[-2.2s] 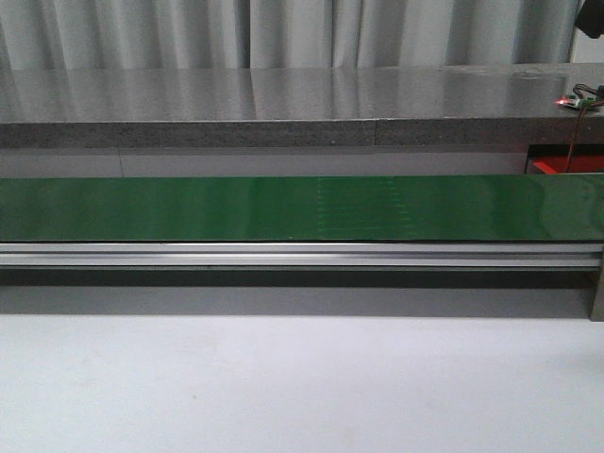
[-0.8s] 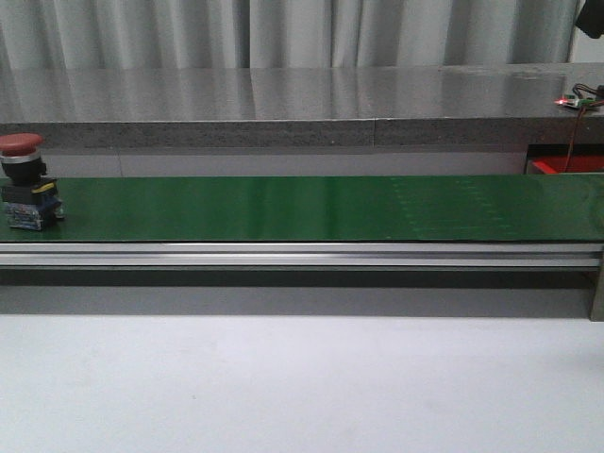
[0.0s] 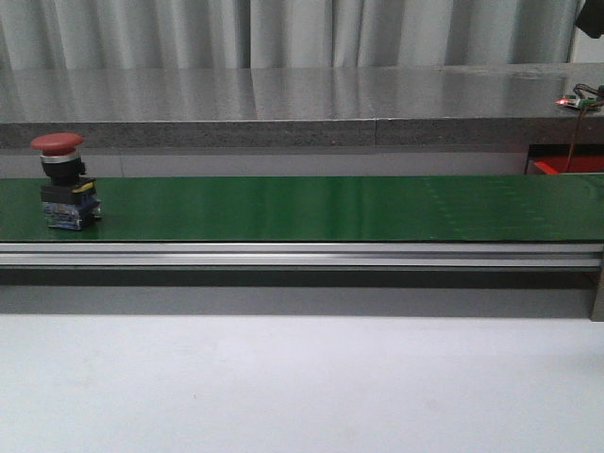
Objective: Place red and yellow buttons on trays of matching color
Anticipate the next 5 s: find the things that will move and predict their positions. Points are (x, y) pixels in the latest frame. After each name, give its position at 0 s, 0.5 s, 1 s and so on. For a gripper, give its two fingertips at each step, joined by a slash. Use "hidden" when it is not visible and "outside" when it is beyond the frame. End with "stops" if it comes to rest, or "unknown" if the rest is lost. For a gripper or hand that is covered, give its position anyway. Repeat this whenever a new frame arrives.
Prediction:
red mushroom push button: (66, 182) (98, 182) (131, 181) (166, 181) (203, 181) (235, 181) (267, 181) (301, 181) (336, 181) (371, 180) (410, 180)
yellow mushroom push button: hidden hidden hidden hidden hidden hidden (1, 185) (9, 169) (33, 168) (62, 167) (95, 167)
robot's right gripper: outside outside outside outside outside outside outside outside outside outside (477, 63)/(539, 62)

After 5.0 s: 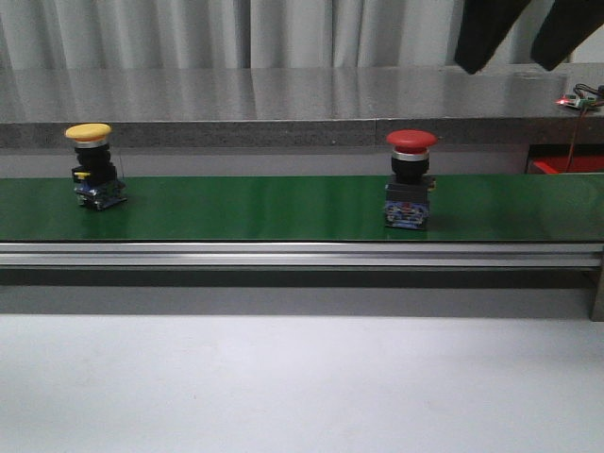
red mushroom push button: (410, 180) (447, 180) (481, 171) (503, 158) hidden hidden hidden hidden hidden hidden hidden
yellow mushroom push button: (95, 167) (126, 167) (155, 167) (183, 166) (211, 166) (242, 166) (273, 166) (301, 166) (329, 166) (358, 166) (389, 166)
robot's right gripper: (477, 63)/(539, 62) (437, 122)/(491, 115) (451, 172)/(483, 166) (549, 82)/(587, 77) outside outside outside outside outside outside (470, 12)/(530, 15)

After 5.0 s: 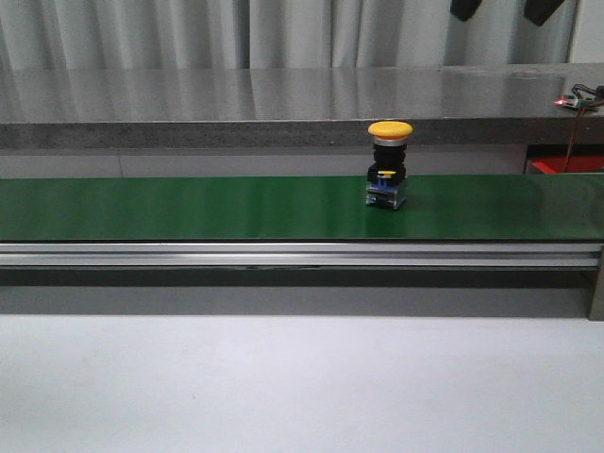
yellow mushroom push button: (389, 166) (419, 165) (450, 165) (462, 163) (563, 120) hidden hidden hidden hidden hidden hidden
robot's right gripper: (470, 12)/(530, 15) (416, 78)/(473, 80) (422, 149)/(472, 143) (438, 153)/(469, 149) (527, 107)/(568, 102) outside outside outside outside outside outside

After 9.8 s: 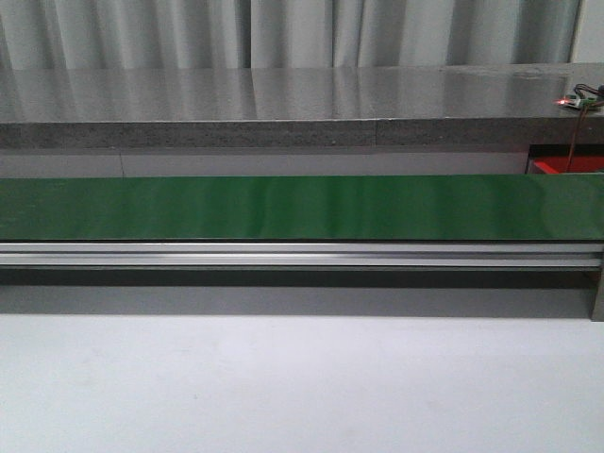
red mushroom push button: hidden hidden hidden hidden hidden hidden hidden (18, 170) (42, 169) (67, 169) (96, 169)

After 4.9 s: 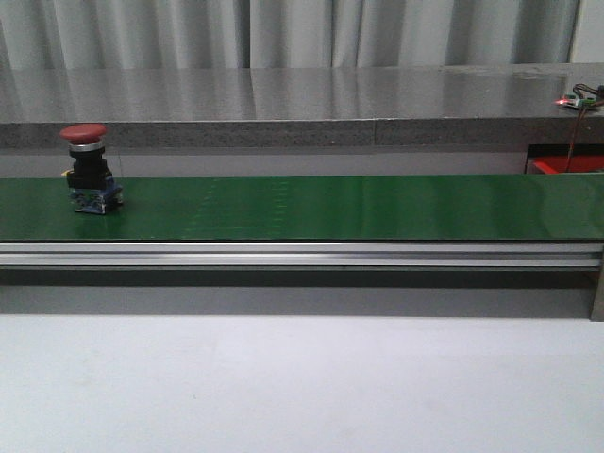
red mushroom push button: (91, 169) (119, 169) (144, 169) (170, 169) (199, 169) (231, 169) (263, 169) (294, 169) (322, 169) (349, 168) (371, 168)
yellow mushroom push button: hidden hidden hidden hidden hidden hidden (0, 179) (3, 172) (22, 170) (44, 169) (62, 169)
robot's right gripper: outside outside outside outside outside outside outside outside outside outside (587, 115)/outside

